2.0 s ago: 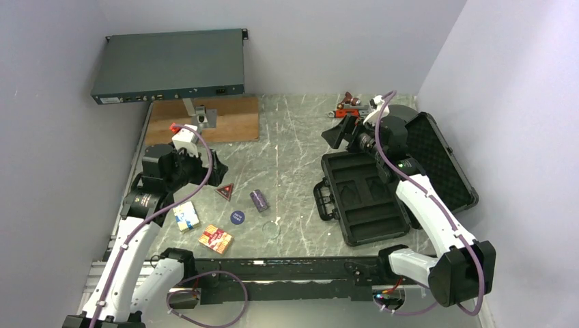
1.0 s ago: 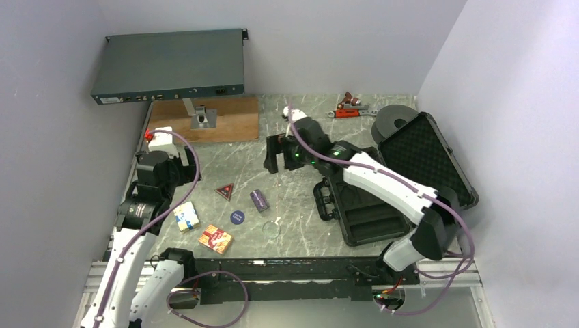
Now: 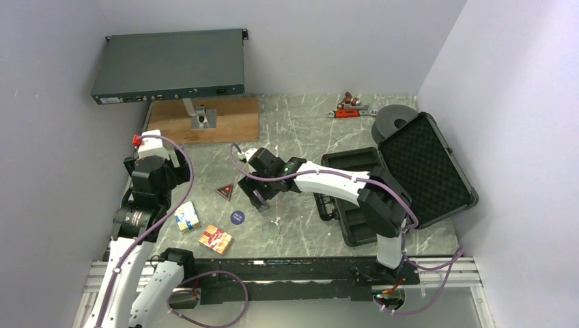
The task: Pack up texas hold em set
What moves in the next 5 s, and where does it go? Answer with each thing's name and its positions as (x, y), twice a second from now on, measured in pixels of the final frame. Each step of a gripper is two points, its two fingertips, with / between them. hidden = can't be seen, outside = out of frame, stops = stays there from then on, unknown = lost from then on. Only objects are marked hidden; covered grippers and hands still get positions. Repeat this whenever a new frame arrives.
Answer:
purple poker chip stack: (260, 200) (260, 200) (260, 200) (260, 200) (260, 200) (262, 199) (263, 199) hidden (307, 154) (344, 151) (357, 156)
robot's right gripper: (253, 203)/(270, 189) (254, 202)/(268, 190) (253, 200)/(264, 191) (253, 201)/(264, 193) (253, 203)/(265, 193) (258, 201)/(264, 197) (258, 202)/(265, 195) (262, 186)/(269, 178) (300, 150)/(310, 151) (344, 149)/(351, 157) (356, 154)/(360, 163)

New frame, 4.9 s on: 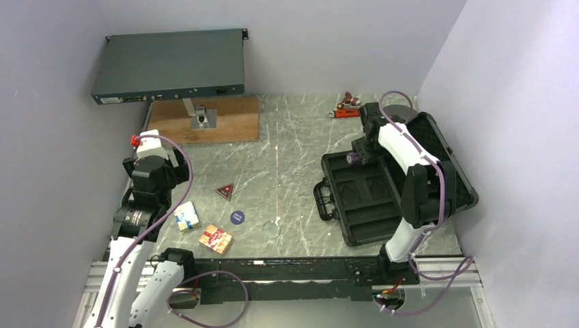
robot's right gripper: (356, 154)/(360, 163) (361, 150)/(364, 159) (363, 152)/(367, 160) (368, 150)/(371, 159) (365, 143)/(372, 160) (369, 139)/(378, 157) (363, 139)/(372, 148) (351, 156)/(351, 156) (355, 155)/(355, 155) (341, 148)/(356, 152) (322, 148)/(344, 150)

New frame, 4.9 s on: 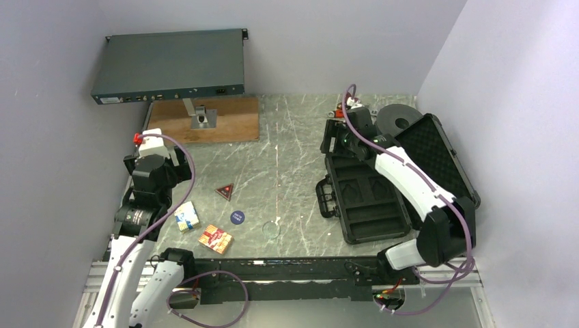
robot's left gripper: (150, 167)/(181, 160) (152, 166)/(183, 160) (159, 165)/(189, 161) (182, 163)/(211, 166) (208, 180)/(235, 182) (220, 208)/(241, 209) (225, 216)/(244, 218) (229, 215)/(248, 216) stops
robot's right gripper: (322, 147)/(344, 150) (320, 153)/(345, 154) (313, 166)/(339, 166) (310, 180)/(335, 178) (312, 174)/(339, 168) (314, 143)/(342, 140) (317, 125)/(346, 123) stops

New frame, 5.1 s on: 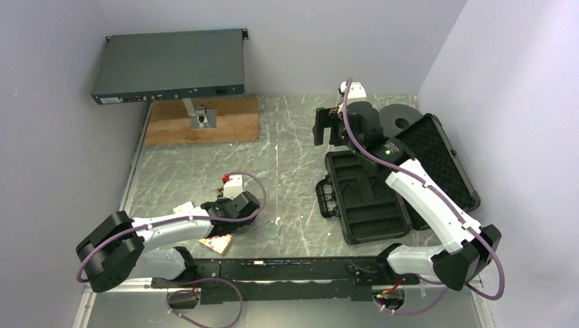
round blue blind button: hidden hidden hidden hidden hidden (317, 216) (334, 266) (335, 271) hidden hidden hidden
robot's left gripper: (231, 215)/(244, 214) (232, 215)/(245, 215) (237, 211)/(250, 212) (248, 199)/(260, 201) (265, 191)/(277, 195) (291, 184)/(292, 185) (298, 182)/(310, 190) (320, 216)/(328, 239) (335, 251)/(337, 277) (331, 259)/(332, 284) (336, 265)/(336, 282)
robot's right gripper: (315, 128)/(343, 125) (314, 129)/(343, 125) (314, 130)/(342, 126) (313, 130)/(342, 126) (315, 129)/(343, 125) (325, 107)/(356, 105) (334, 108)/(366, 106) (327, 113)/(358, 111) (326, 119)/(356, 117) stops

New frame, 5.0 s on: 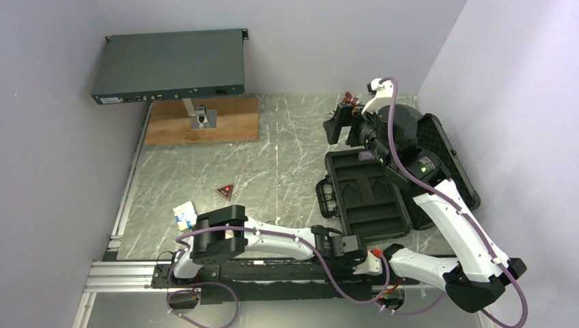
robot's left gripper: (336, 266)/(336, 282) (336, 266)/(336, 280) (326, 255)/(328, 268) (316, 237)/(320, 250) (322, 217)/(326, 230) (337, 192)/(341, 204) (346, 185)/(351, 198) (349, 185)/(353, 196) (351, 185)/(355, 196) (349, 187)/(353, 198) (347, 186)/(354, 201)
robot's right gripper: (326, 122)/(355, 120) (326, 123)/(355, 121) (326, 123)/(356, 121) (326, 123)/(356, 121) (328, 111)/(358, 109) (328, 107)/(358, 106) (332, 104)/(361, 103) (332, 107)/(361, 105) stops

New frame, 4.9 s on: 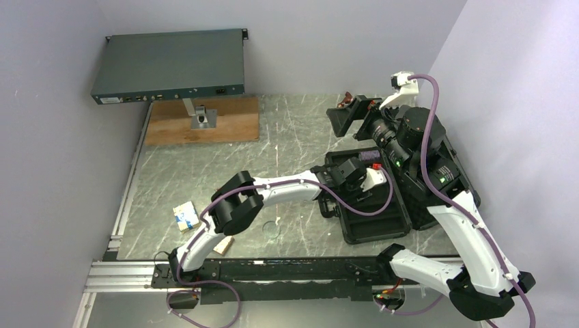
robot's left gripper: (348, 187)/(353, 201) (345, 181)/(354, 201) (325, 174)/(340, 195) (240, 157)/(267, 170) (193, 151)/(224, 155) (183, 157)/(215, 160) (147, 165)/(180, 156) (107, 186)/(137, 162) (116, 178)/(147, 159) stops
robot's right gripper: (329, 109)/(358, 107) (329, 109)/(358, 107) (330, 107)/(359, 106) (312, 116)/(339, 116) (285, 164)/(310, 160) (276, 203)/(302, 196) (248, 221)/(270, 205) (218, 236)/(232, 213) (209, 240)/(221, 216) (209, 249)/(221, 225) (208, 249)/(220, 226)

